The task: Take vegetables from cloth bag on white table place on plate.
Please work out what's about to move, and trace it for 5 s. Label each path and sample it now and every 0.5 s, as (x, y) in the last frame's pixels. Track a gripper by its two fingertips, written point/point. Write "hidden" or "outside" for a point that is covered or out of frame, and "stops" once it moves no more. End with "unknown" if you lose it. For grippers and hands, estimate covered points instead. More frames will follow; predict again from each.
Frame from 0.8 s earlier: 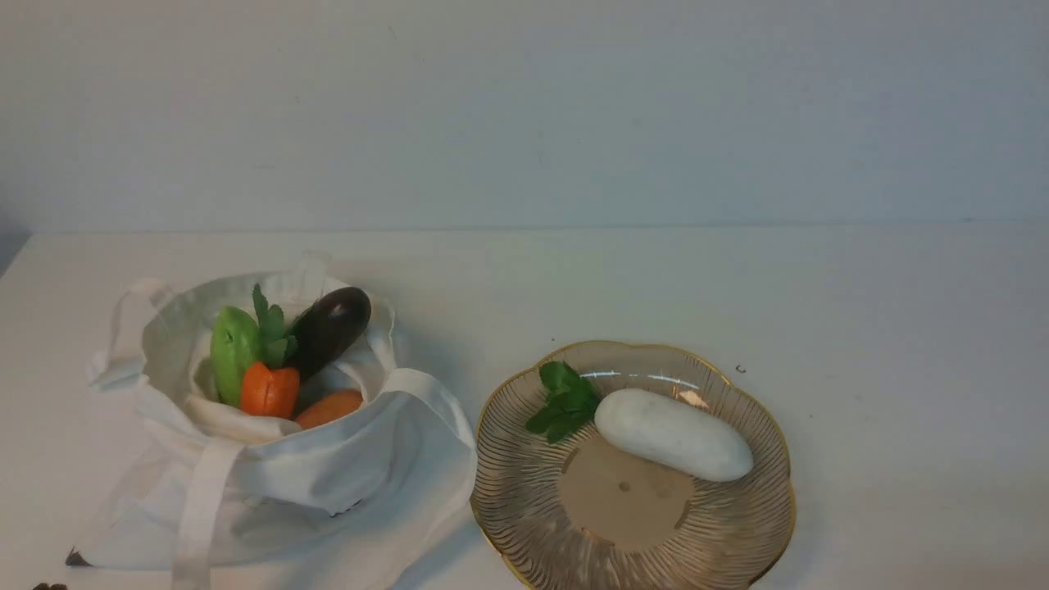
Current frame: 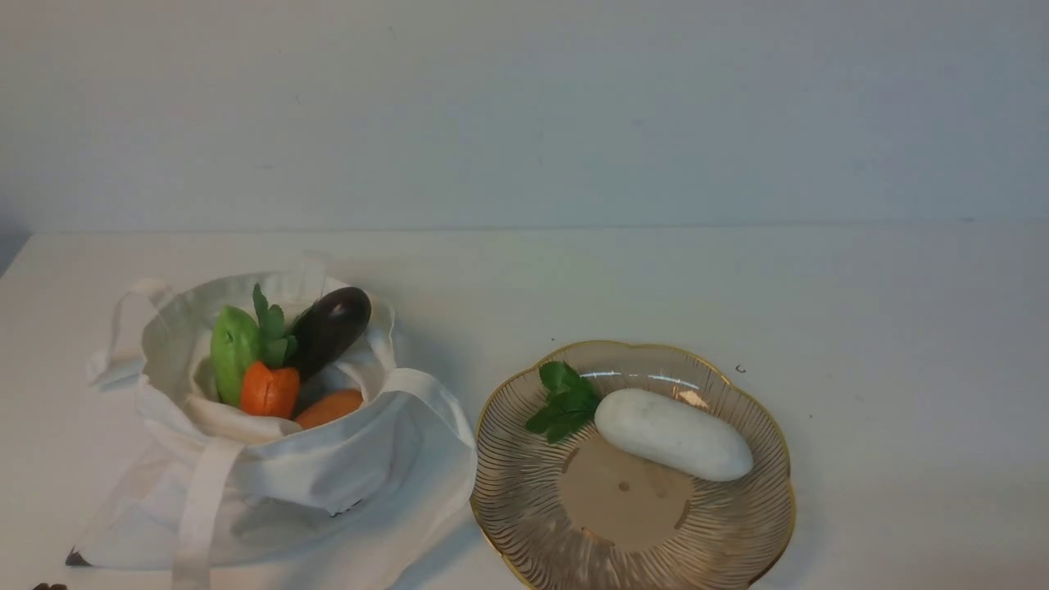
purple eggplant: (320, 341) (320, 341) (320, 341) (320, 341) (320, 341) (320, 343) (386, 370) (496, 414) (606, 457) (618, 474) (630, 491)
robot's left gripper: outside (90, 569)/(90, 569) outside (155, 300)/(155, 300) (327, 277)/(345, 293) (337, 291)/(380, 331) (319, 204)/(351, 232) (486, 151)/(525, 189) (674, 427)/(695, 476) (666, 396)/(708, 483) (609, 281)/(627, 299)

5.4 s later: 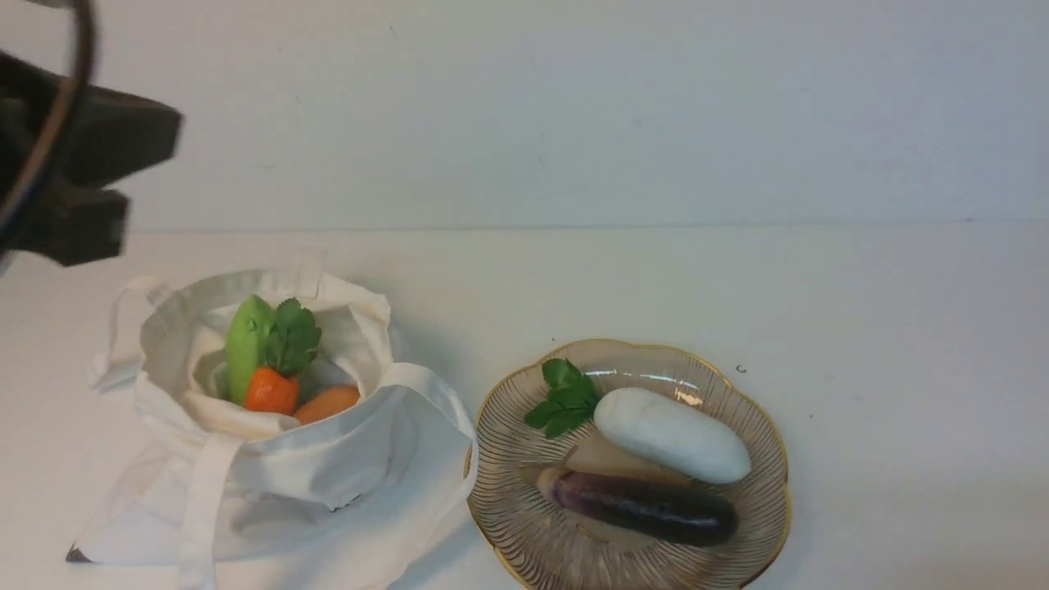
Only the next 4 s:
robot's left gripper: (174, 130)/(174, 130) outside outside (6, 369)/(6, 369) (38, 587)/(38, 587) outside stops

